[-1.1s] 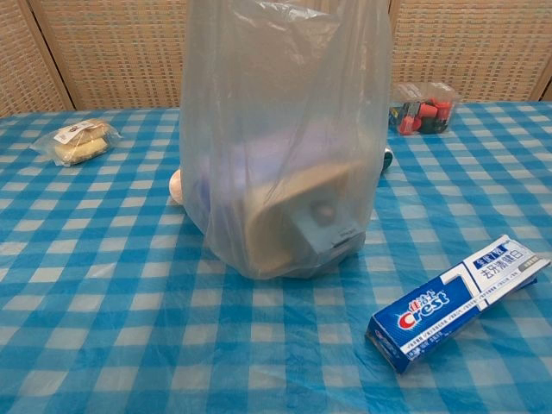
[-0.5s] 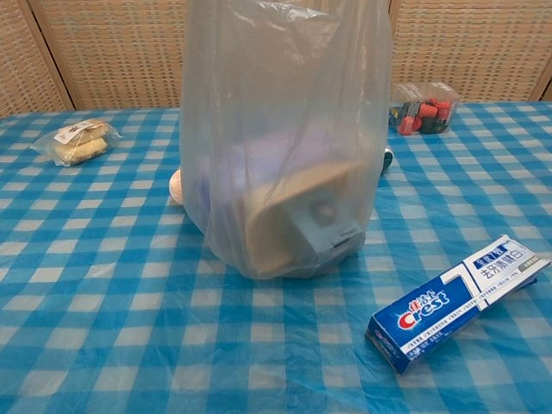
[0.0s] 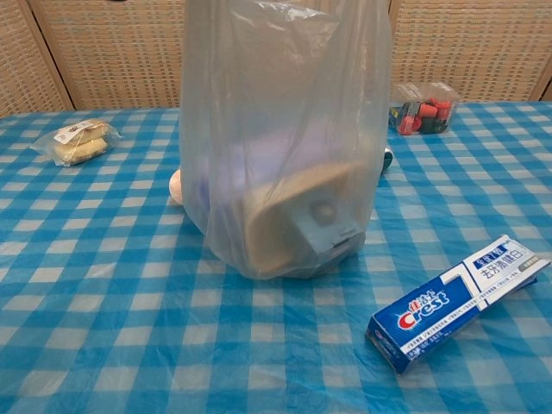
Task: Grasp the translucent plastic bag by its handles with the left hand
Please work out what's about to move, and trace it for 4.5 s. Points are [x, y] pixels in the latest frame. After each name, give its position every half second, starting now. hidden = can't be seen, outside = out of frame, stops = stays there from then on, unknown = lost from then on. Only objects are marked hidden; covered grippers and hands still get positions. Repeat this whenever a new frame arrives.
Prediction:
translucent plastic bag with items: [284, 135] [288, 137] [296, 140] [305, 140] [315, 140] [315, 140] [310, 140] [300, 142] [288, 144] [277, 132]

